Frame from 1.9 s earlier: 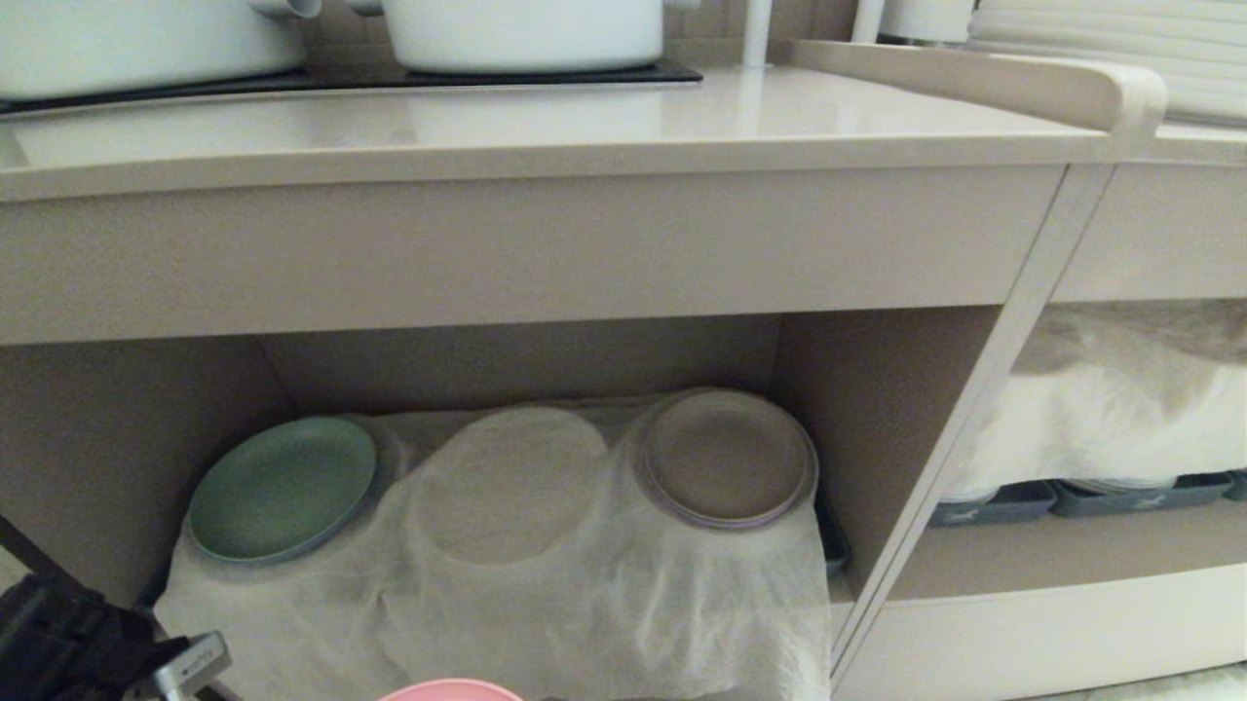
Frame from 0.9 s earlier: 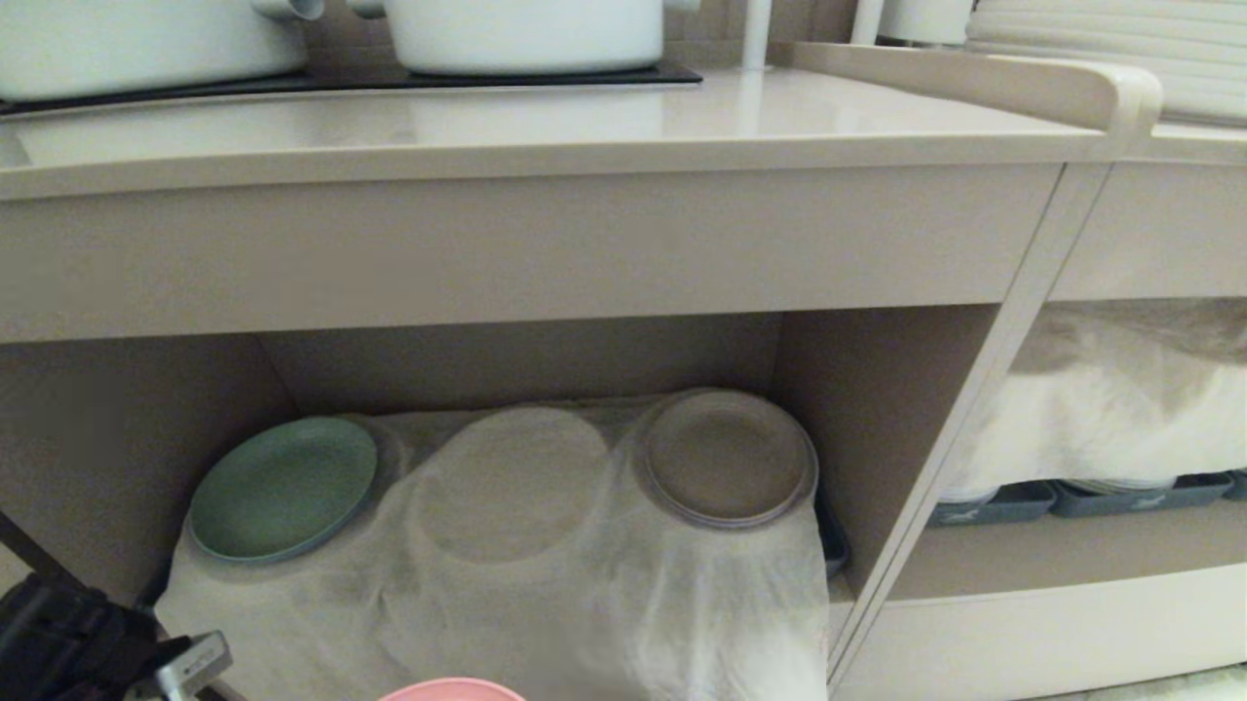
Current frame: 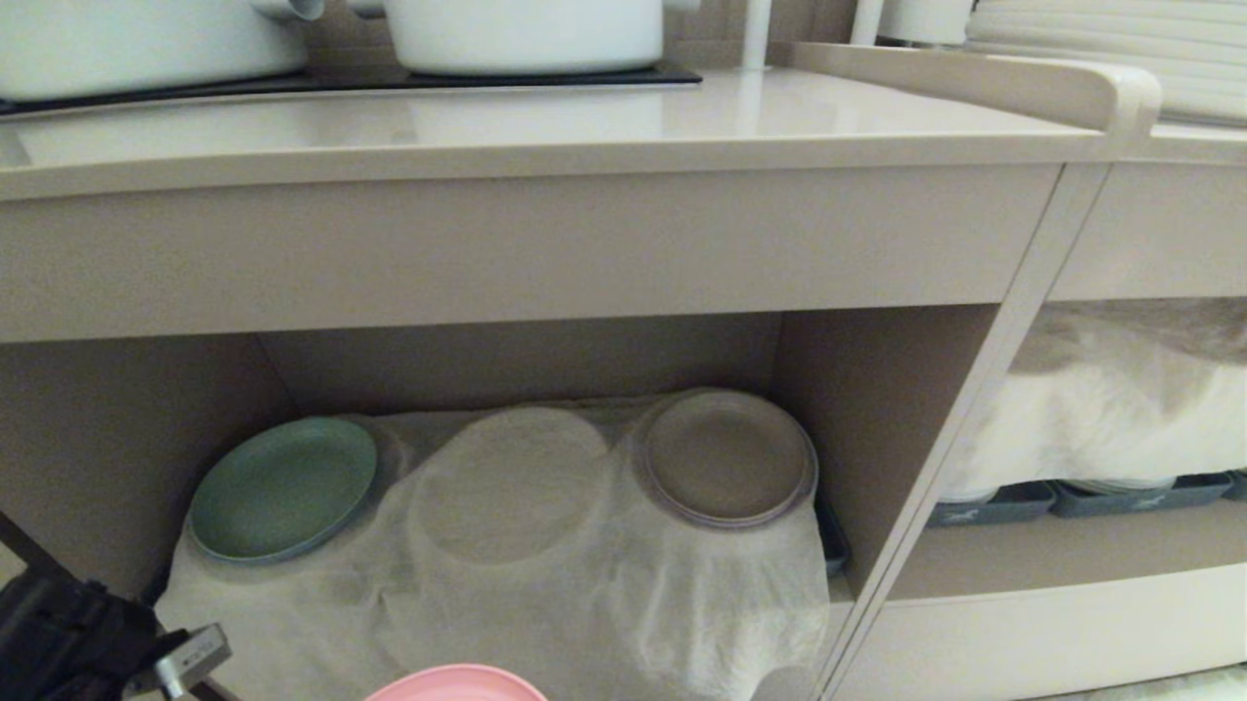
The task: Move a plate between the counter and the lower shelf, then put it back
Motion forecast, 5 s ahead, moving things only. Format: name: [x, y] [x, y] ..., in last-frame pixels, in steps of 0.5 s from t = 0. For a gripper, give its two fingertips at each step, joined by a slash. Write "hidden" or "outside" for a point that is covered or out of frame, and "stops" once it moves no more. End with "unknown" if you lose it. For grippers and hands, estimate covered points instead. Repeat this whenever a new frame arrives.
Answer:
pink plate: [425, 699] [435, 699] [448, 699] [455, 699] [475, 634] [482, 598] [486, 560] [492, 525] [496, 511] [503, 499] [509, 491]
robot's left gripper: outside outside outside outside [353, 690]/[359, 685] [376, 649]/[382, 644] [390, 614]/[394, 609] [409, 578]/[413, 573] [416, 571]/[419, 566] [427, 554]/[431, 549] [433, 552]/[437, 548]

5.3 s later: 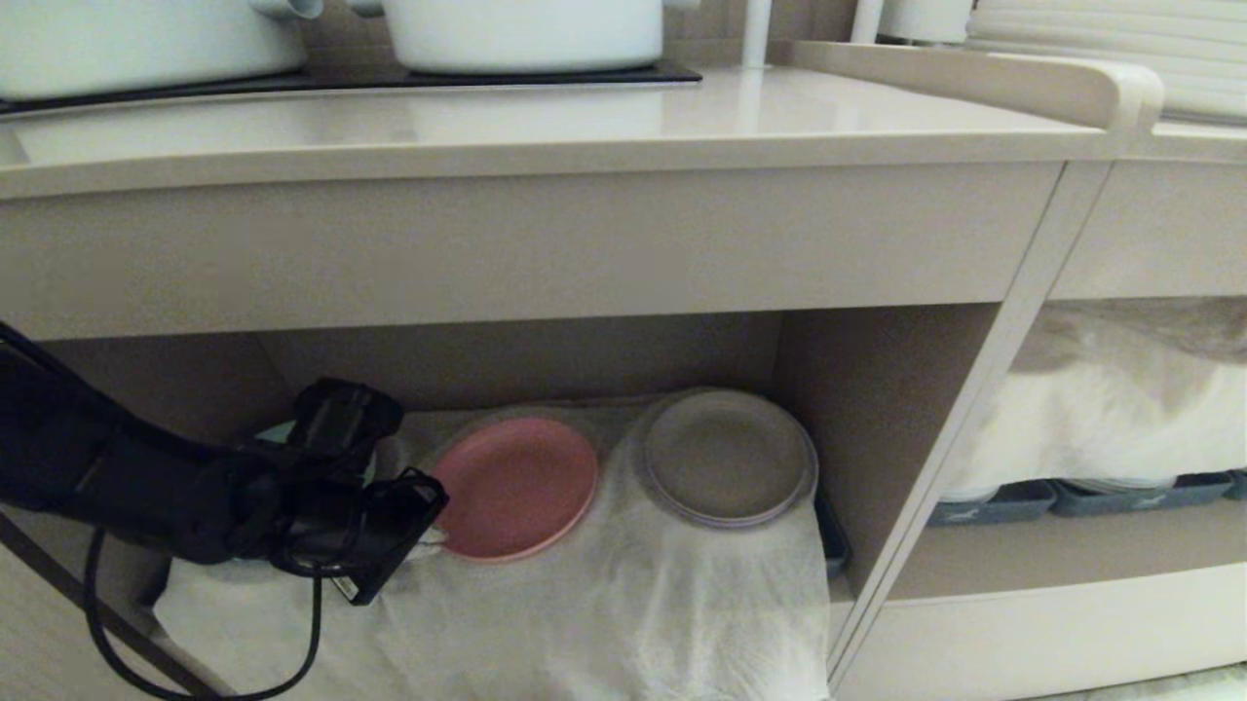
robot's left gripper: [440, 544]/[444, 540] [442, 550]/[446, 546] [444, 546]/[448, 542] [446, 543]/[450, 539] [447, 545]/[450, 540] [447, 545]/[450, 541] [430, 564]/[462, 522] [418, 572]/[469, 506] [403, 585]/[464, 508] [386, 592]/[453, 509] [360, 612]/[437, 519]

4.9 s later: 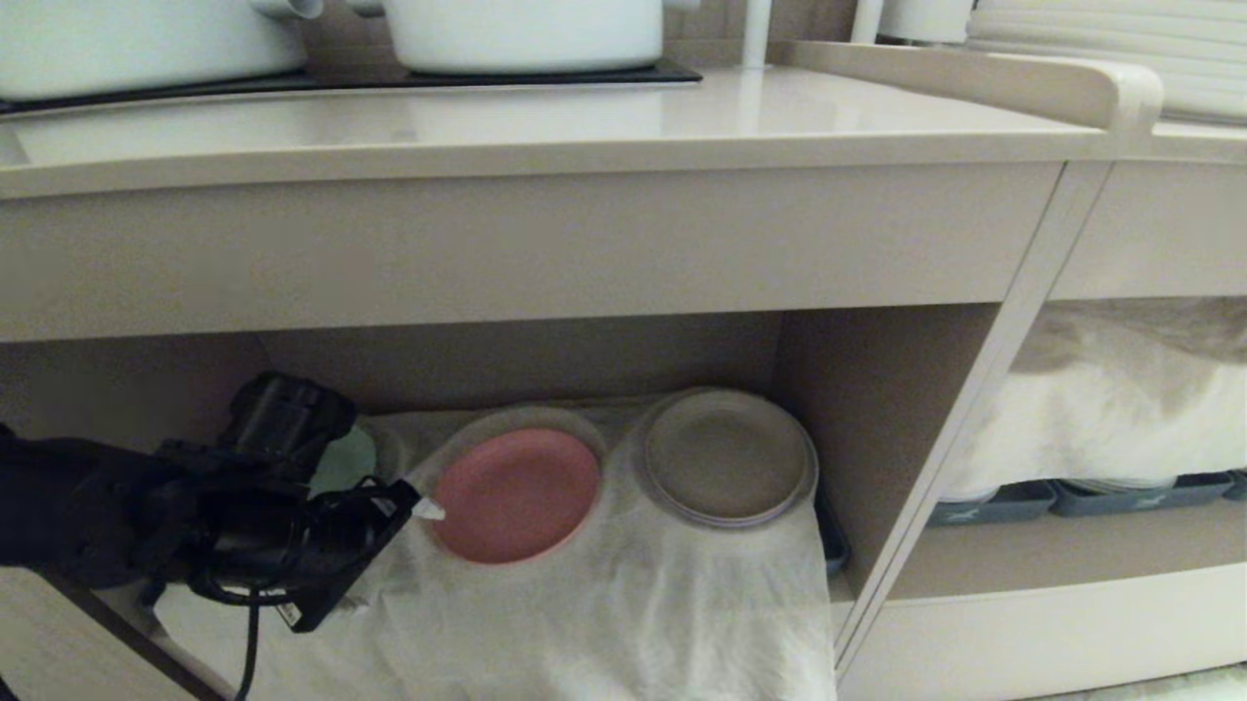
robot's left gripper: [365, 606]/[440, 515] [332, 661]/[421, 564] [319, 675]/[388, 605] [324, 678]/[327, 675] [298, 682]/[301, 679] [270, 675]/[274, 673] [231, 661]/[235, 660] [168, 658]/[172, 659] outside outside outside

